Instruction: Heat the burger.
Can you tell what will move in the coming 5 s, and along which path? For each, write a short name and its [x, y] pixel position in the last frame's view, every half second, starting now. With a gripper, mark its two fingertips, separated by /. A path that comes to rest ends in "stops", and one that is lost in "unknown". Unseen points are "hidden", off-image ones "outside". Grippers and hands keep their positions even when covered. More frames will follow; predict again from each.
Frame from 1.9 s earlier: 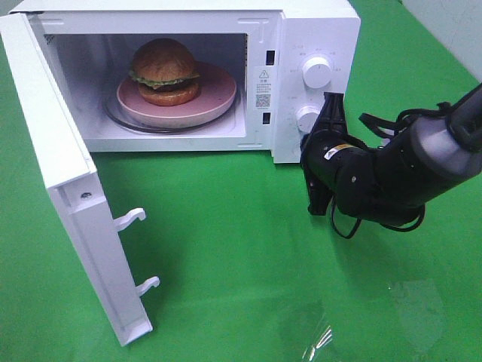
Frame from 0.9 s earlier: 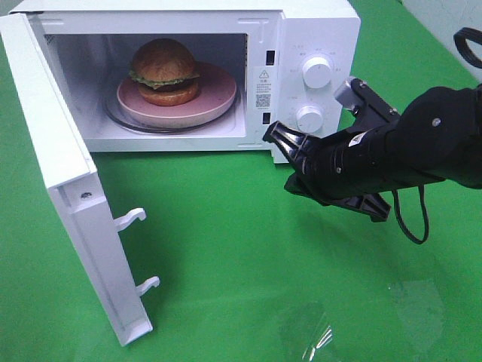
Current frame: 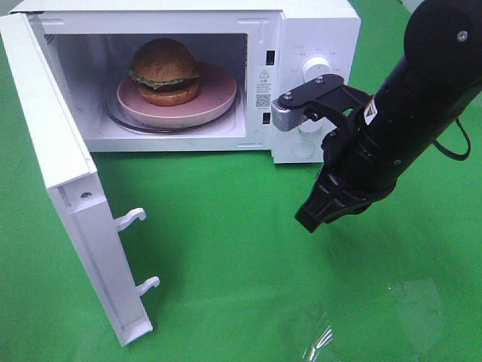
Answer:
pink plate: [177, 95] [177, 95] [177, 95] [177, 95] [177, 95] [177, 95] [177, 95] [177, 95] [177, 96] [182, 101] [180, 109]
burger with lettuce: [164, 72] [164, 72] [164, 72] [164, 72] [164, 72] [164, 72] [164, 72] [164, 72] [164, 73] [170, 77] [166, 86]
right gripper: [324, 216]/[330, 220] [312, 151]/[321, 187] [300, 107]/[316, 179] [270, 103]/[285, 171] [242, 99]/[257, 163] [215, 95]/[229, 156] [191, 92]/[204, 149] [185, 95]/[194, 152] [186, 107]/[190, 136] [191, 118]/[192, 124] [192, 122]/[194, 128]

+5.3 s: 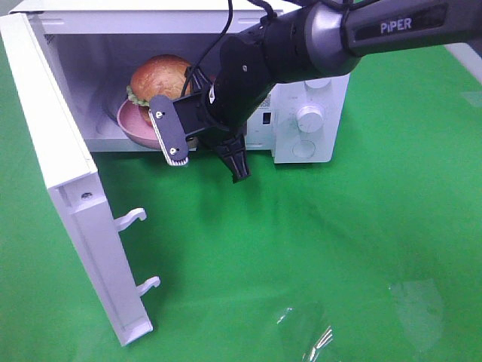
pink plate: [179, 113] [184, 125] [203, 134] [243, 136] [294, 140] [345, 143] hidden hidden hidden hidden hidden
burger with lettuce: [164, 90] [163, 104] [182, 112] [221, 109] [272, 106] [325, 103] hidden hidden hidden hidden hidden
right gripper: [193, 124]/[194, 130] [207, 133]/[209, 140] [236, 143]/[238, 150] [283, 150]/[285, 158] [339, 160]/[341, 167] [393, 169]/[395, 177] outside outside outside outside outside

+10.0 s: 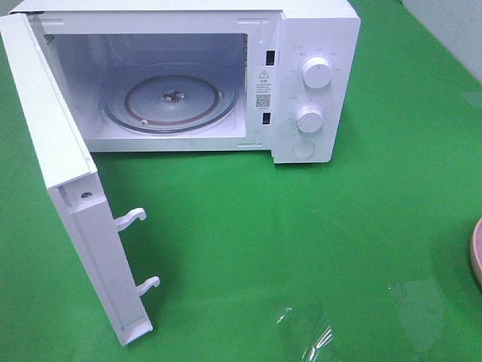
white microwave door: [72, 172] [72, 172] [72, 172] [72, 172] [72, 172] [72, 172] [85, 166] [135, 130] [150, 106] [149, 90] [149, 90]
left gripper: outside outside outside outside outside outside [23, 112]/[26, 117] [87, 105]/[91, 110] [147, 95]/[151, 99] [208, 84]/[213, 87] [237, 108]/[243, 110]

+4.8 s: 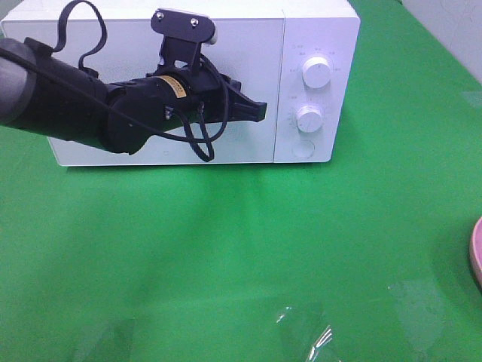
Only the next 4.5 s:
left gripper: [234, 85]/[240, 87] [242, 142]/[248, 144] [196, 162]/[202, 163] [113, 159]/[120, 157] [9, 144]/[17, 141] outside outside outside outside outside

